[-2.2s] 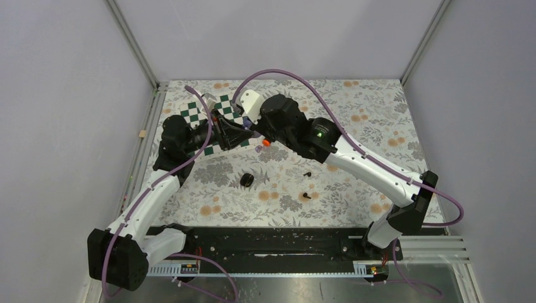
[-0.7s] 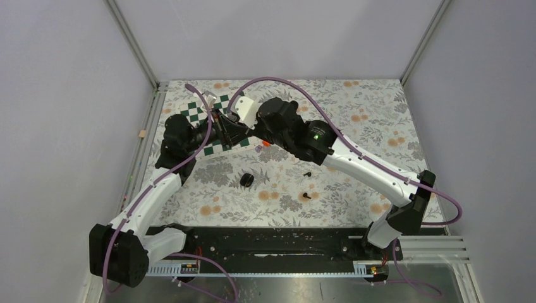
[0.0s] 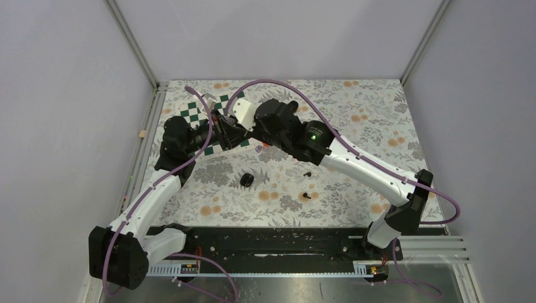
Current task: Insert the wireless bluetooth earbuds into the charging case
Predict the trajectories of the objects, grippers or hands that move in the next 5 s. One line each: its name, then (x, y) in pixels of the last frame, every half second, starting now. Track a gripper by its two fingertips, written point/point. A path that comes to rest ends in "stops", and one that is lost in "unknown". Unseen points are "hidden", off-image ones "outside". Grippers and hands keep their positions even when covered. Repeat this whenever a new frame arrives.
lavender charging case: hidden hidden (253, 131) (256, 136) (255, 142) stops
robot's left gripper: (251, 129)/(254, 132) (251, 130)/(254, 134) (253, 133)/(255, 136) (254, 140)/(256, 146) stops
robot's right gripper: (261, 124)/(261, 124) (261, 128)/(261, 127) (266, 137)/(273, 126) (269, 140)/(286, 123) (257, 150)/(271, 137) (260, 147)/(272, 136) (258, 149)/(271, 138) (259, 147)/(271, 138) (259, 147)/(271, 139) (258, 150)/(270, 140) (263, 140)/(274, 133)

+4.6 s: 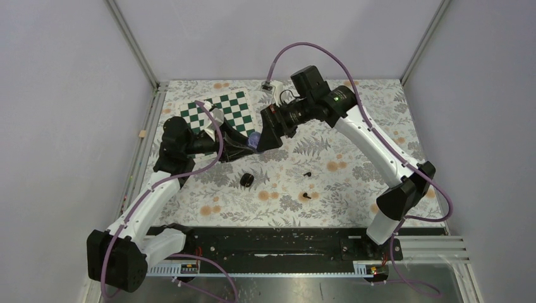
robot's right gripper: (258, 149)/(268, 139) (264, 141)/(275, 135) (262, 142)/(273, 135) (261, 143)/(272, 136) (258, 146)/(269, 139) (259, 145)/(270, 138) (258, 139)/(269, 131) (287, 139)/(288, 132) (277, 149)/(277, 143) (272, 151)/(273, 145) (268, 153)/(268, 147)

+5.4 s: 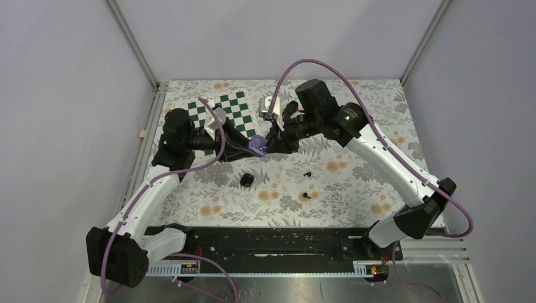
lavender charging case: (259, 145) (259, 145) (258, 144) (257, 147) (248, 152) (231, 149) (213, 140) (210, 138) stops
robot's left gripper: (256, 146)/(256, 152) (256, 145)/(256, 152) (256, 144)/(256, 151) (254, 147)/(254, 154) (249, 154)/(249, 160) (234, 156)/(237, 162) (208, 143)/(213, 145) (207, 141)/(211, 143) (205, 138)/(210, 140) stops
robot's right gripper: (266, 151)/(266, 147) (265, 149)/(265, 149) (265, 155)/(265, 146) (274, 147)/(278, 128) (264, 145)/(267, 136) (258, 129)/(260, 124) (261, 143)/(263, 135) (258, 149)/(260, 141) (259, 151)/(260, 145) (260, 156)/(261, 155) (269, 174)/(270, 172)

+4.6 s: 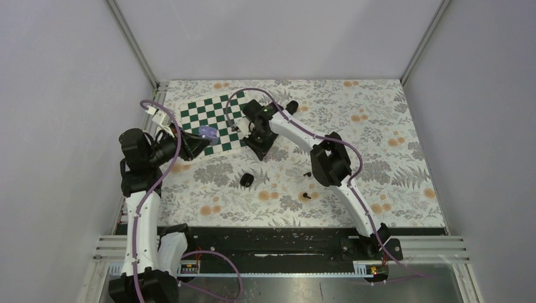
robot's left gripper: (206, 137)/(210, 139) (206, 135)/(210, 137) (207, 139)/(211, 141) (207, 139)/(211, 141) (207, 139)/(211, 141) (207, 141)/(211, 143) (207, 141)/(211, 143) (207, 143)/(211, 145) (206, 145)/(210, 148) stops
robot's right gripper: (261, 159)/(262, 158) (271, 178)/(273, 176) (274, 174)/(277, 170) (273, 175)/(279, 170) (275, 174)/(283, 171) (275, 176)/(282, 174) (274, 175)/(280, 172) (289, 178)/(286, 172) (283, 180)/(278, 177) (281, 177)/(276, 174) (280, 176)/(275, 174)

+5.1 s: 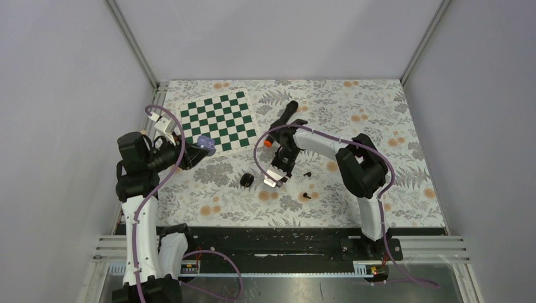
lavender charging case: (206, 145) (205, 145) (206, 142) (228, 132) (240, 137) (248, 143) (251, 145) (251, 144) (251, 143) (249, 142) (247, 139)
purple earbud: hidden hidden hidden (265, 140) (257, 136) (246, 135) (246, 135) (247, 137) hidden hidden hidden
robot's left gripper: (204, 147)/(208, 150) (203, 147)/(208, 149) (204, 144)/(208, 147) (226, 135)/(228, 138) (244, 137)/(245, 142) (246, 143)/(247, 149) (248, 146)/(248, 151) (248, 143)/(248, 149) stops
robot's right gripper: (280, 177)/(275, 175) (278, 177)/(276, 176) (274, 172)/(274, 172) (268, 140)/(268, 140) (258, 129)/(258, 129) (248, 130)/(248, 130) (250, 134)/(250, 134) (249, 137)/(249, 137) (246, 139)/(246, 139) (252, 147)/(255, 125) (244, 152)/(249, 136)

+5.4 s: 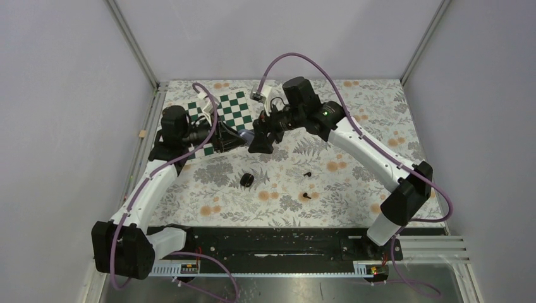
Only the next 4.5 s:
lavender charging case: (246, 137) (231, 155) (220, 168) stops
black charging case: (246, 180) (246, 180) (246, 180) (246, 180) (246, 180) (247, 182) (249, 189) (253, 195) stops
robot's left gripper: (244, 136)/(247, 140) (224, 162)/(228, 161) (215, 170)/(223, 166) (184, 150)/(197, 144) (195, 177)/(205, 168) (198, 178)/(208, 169) (206, 172)/(213, 165) (228, 155)/(232, 158) (211, 157)/(219, 152) (207, 158)/(215, 154)
robot's right gripper: (249, 150)/(256, 134) (265, 164)/(270, 150) (269, 171)/(273, 157) (259, 169)/(267, 162) (242, 182)/(258, 180) (243, 178)/(253, 177) (249, 180)/(255, 177) (258, 174)/(259, 171) (256, 190)/(264, 185) (262, 191)/(256, 176)

